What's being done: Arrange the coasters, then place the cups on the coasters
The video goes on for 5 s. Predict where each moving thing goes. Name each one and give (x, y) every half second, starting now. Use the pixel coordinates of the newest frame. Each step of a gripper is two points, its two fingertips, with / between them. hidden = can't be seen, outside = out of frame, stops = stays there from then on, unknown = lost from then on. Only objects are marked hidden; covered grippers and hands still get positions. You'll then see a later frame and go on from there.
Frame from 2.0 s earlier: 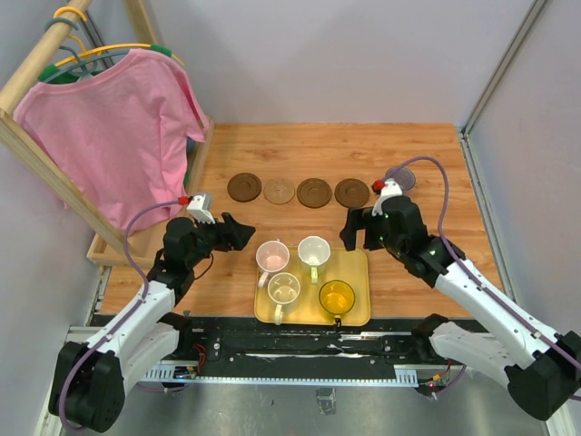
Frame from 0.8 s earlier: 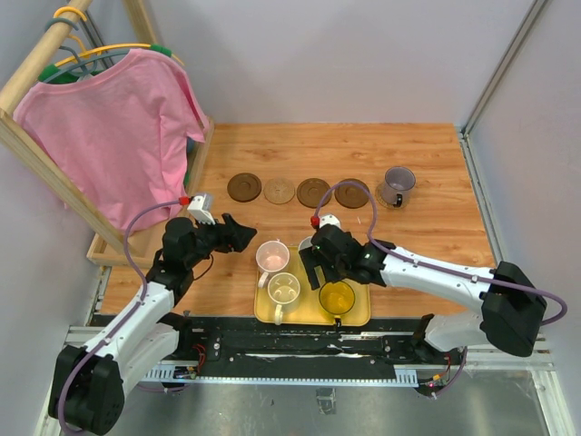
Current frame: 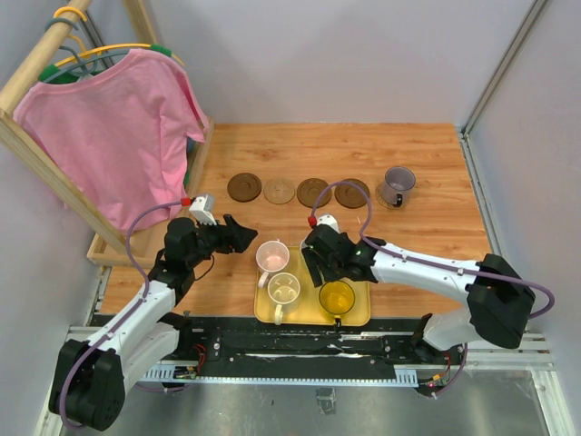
pale green mug: (315, 255) (315, 254) (315, 246) (318, 241) (334, 208) hidden (355, 172) (355, 178) (354, 180) (354, 180) hidden
robot's left gripper: (237, 230)/(256, 231) (237, 232)/(256, 233) (237, 232)/(256, 233) (236, 231)/(256, 232) (236, 231)/(255, 232) (235, 213)/(256, 214) (237, 212)/(259, 211) stops
robot's right gripper: (315, 277)/(339, 267) (317, 275)/(329, 269) (321, 272)/(325, 271) (325, 269)/(329, 267) (334, 236)/(338, 234) (348, 200)/(352, 199) (353, 200)/(357, 199) (354, 201)/(358, 201) (352, 202)/(356, 202) (346, 200)/(362, 200) (340, 199)/(370, 199)

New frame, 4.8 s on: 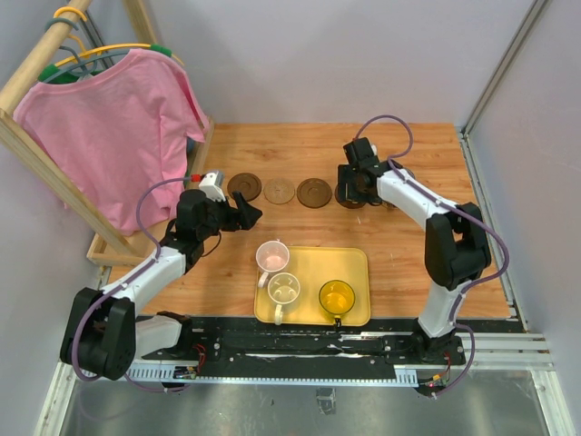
amber glass mug: (337, 300) (337, 300) (337, 300) (337, 300) (337, 300) (338, 298) (338, 296) (335, 288) (329, 262) (322, 223) hidden
robot's left gripper: (241, 211)/(261, 211) (238, 207)/(260, 208) (237, 217)/(259, 218) (238, 223)/(259, 225) (238, 229)/(260, 231) (240, 232)/(261, 234) (240, 233)/(261, 235) (240, 235)/(261, 237) (239, 233)/(260, 236) stops
robot's right gripper: (343, 200)/(367, 201) (336, 215)/(368, 212) (336, 268)/(368, 259) (331, 307)/(362, 291) (332, 322)/(363, 306) (347, 321)/(366, 314) (341, 322)/(355, 316) (345, 320)/(349, 318) (338, 288)/(342, 286) (316, 238)/(320, 236) (313, 208)/(316, 207)

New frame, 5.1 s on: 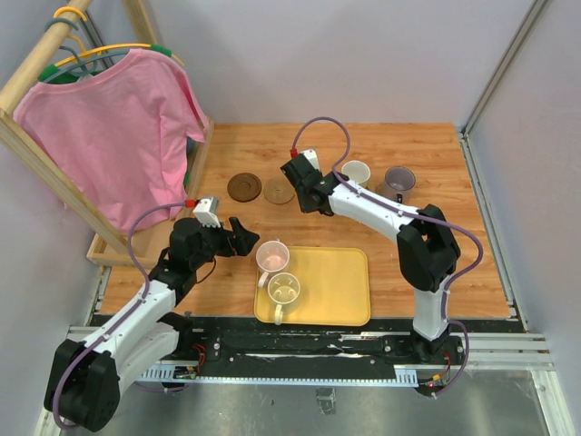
robot's right gripper: (310, 205)/(314, 204) (316, 203)/(319, 203) (313, 205)/(317, 205) (312, 205)/(315, 204) (314, 205)/(317, 205) (306, 205)/(325, 204) (305, 203)/(323, 203) (301, 205)/(319, 204) (297, 207)/(316, 206) (292, 216)/(322, 211) (308, 211)/(340, 206)

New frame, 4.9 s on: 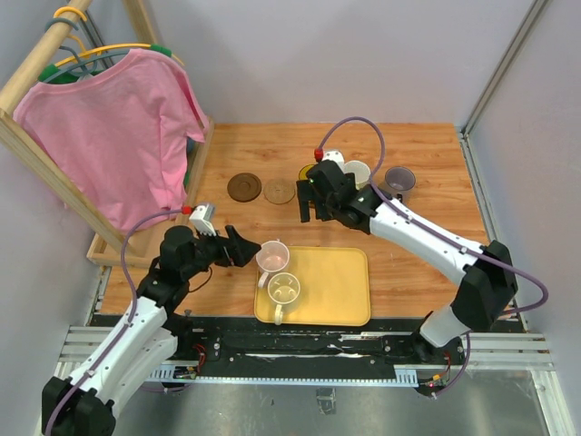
pink mug: (272, 260) (272, 260) (272, 260) (272, 260) (272, 260) (272, 260) (272, 260) (273, 257) (273, 254) (273, 239) (276, 209)
robot's left gripper: (238, 243)/(260, 245) (246, 257)/(269, 259) (250, 271)/(269, 271) (257, 273)/(266, 273) (257, 278)/(272, 280) (260, 277)/(272, 279) (263, 279)/(271, 280) (268, 279)/(272, 280) (265, 273)/(270, 274) (266, 259)/(271, 260) (271, 228)/(276, 229)
robot's right gripper: (305, 211)/(338, 206) (320, 213)/(352, 209) (323, 214)/(356, 211) (322, 218)/(355, 214) (324, 220)/(356, 216) (324, 222)/(357, 218) (324, 222)/(356, 219) (324, 222)/(356, 219) (324, 224)/(356, 221) (326, 224)/(358, 222) (329, 222)/(361, 219)

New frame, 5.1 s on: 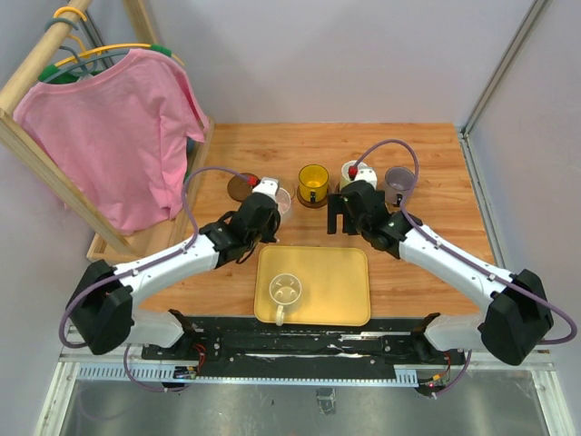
pink mug: (277, 205) (273, 187) (276, 182) stops
robot's left gripper: (270, 224)/(274, 225) (264, 201)/(269, 202) (271, 196)/(275, 197) stops
robot's right gripper: (331, 221)/(363, 218) (363, 207)/(397, 210) (372, 208)/(405, 213) (369, 209)/(402, 213) (367, 209)/(399, 214) (365, 211)/(397, 215) (363, 213)/(395, 216) stops

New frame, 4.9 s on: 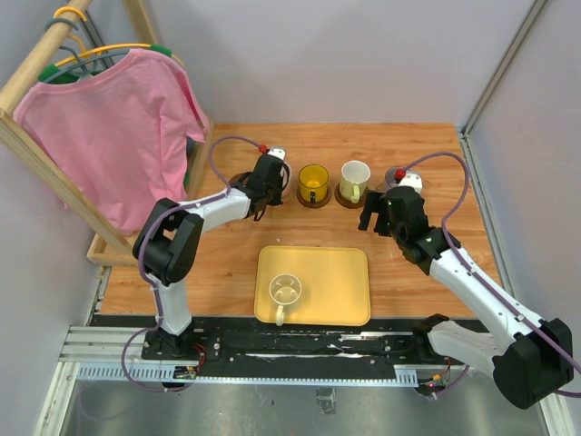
cream mug: (285, 294) (285, 294) (285, 294) (285, 294) (285, 294) (285, 294) (284, 294) (281, 288) (280, 282) (279, 271) (278, 260)
robot's left gripper: (272, 193)/(277, 194) (271, 192)/(279, 193) (264, 190)/(284, 192) (246, 200)/(276, 203) (250, 245)/(278, 253) (264, 284)/(290, 296) (263, 301)/(291, 314) (264, 301)/(276, 305) (259, 298)/(274, 303) (268, 297)/(272, 298) (267, 286)/(271, 287)

